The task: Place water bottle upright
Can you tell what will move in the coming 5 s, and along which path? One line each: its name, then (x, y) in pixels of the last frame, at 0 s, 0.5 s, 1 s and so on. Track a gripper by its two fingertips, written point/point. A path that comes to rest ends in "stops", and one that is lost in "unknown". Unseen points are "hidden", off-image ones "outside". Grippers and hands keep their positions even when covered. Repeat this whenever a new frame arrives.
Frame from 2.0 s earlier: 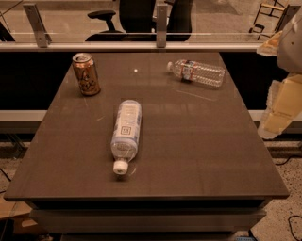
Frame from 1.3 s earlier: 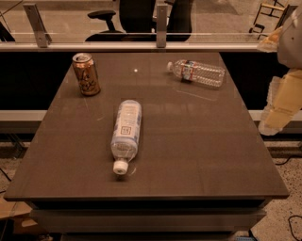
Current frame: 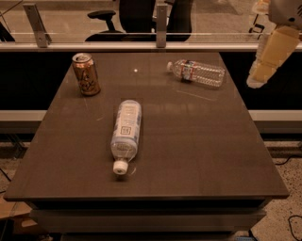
robot gripper: (253, 84)/(253, 10) (242, 74)/(244, 7) (232, 69)/(232, 10) (222, 68)/(221, 16) (212, 73)/(211, 27) (204, 77)/(203, 36) (201, 80)/(201, 40) (201, 75)/(201, 38) (202, 75)/(202, 40) (199, 79)/(200, 46) (194, 83)/(196, 52)

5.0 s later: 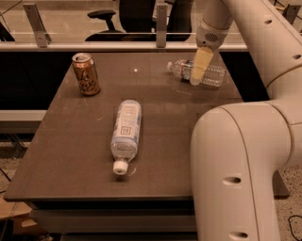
clear water bottle with red-striped label: (197, 73) (197, 73) (197, 73) (198, 73) (198, 73) (199, 70) (199, 63) (198, 52) (195, 41) (190, 33) (189, 30)
robot gripper: (194, 83)/(196, 52) (192, 85)/(194, 55) (193, 86)/(195, 57) (195, 85)/(197, 61) (197, 85)/(199, 65) (198, 83)/(201, 65) (199, 75)/(201, 57) (198, 65)/(199, 47) (194, 55)/(196, 37) (189, 47)/(191, 28) (187, 45)/(189, 26)

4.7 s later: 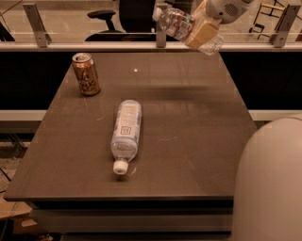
clear water bottle with red-striped label: (189, 31) (190, 29) (189, 29) (189, 30) (189, 33) (190, 38) (190, 42) (191, 46) (194, 48) (196, 49) (197, 49)
robot gripper: (187, 45)/(190, 26) (187, 45)/(189, 26) (185, 45)/(187, 26) (183, 46)/(186, 27) (183, 48)/(185, 30) (183, 53)/(185, 35) (183, 57)/(185, 39) (184, 60)/(186, 43) (186, 61)/(188, 46) stops

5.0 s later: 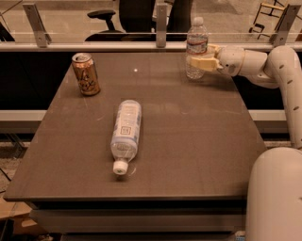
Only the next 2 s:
clear water bottle with red-striped label: (197, 49) (195, 49) (193, 49) (184, 58) (160, 87)
robot gripper: (188, 60)/(190, 47) (186, 60)/(189, 47) (184, 60)/(188, 46) (183, 64)/(190, 44) (187, 73)/(197, 40)

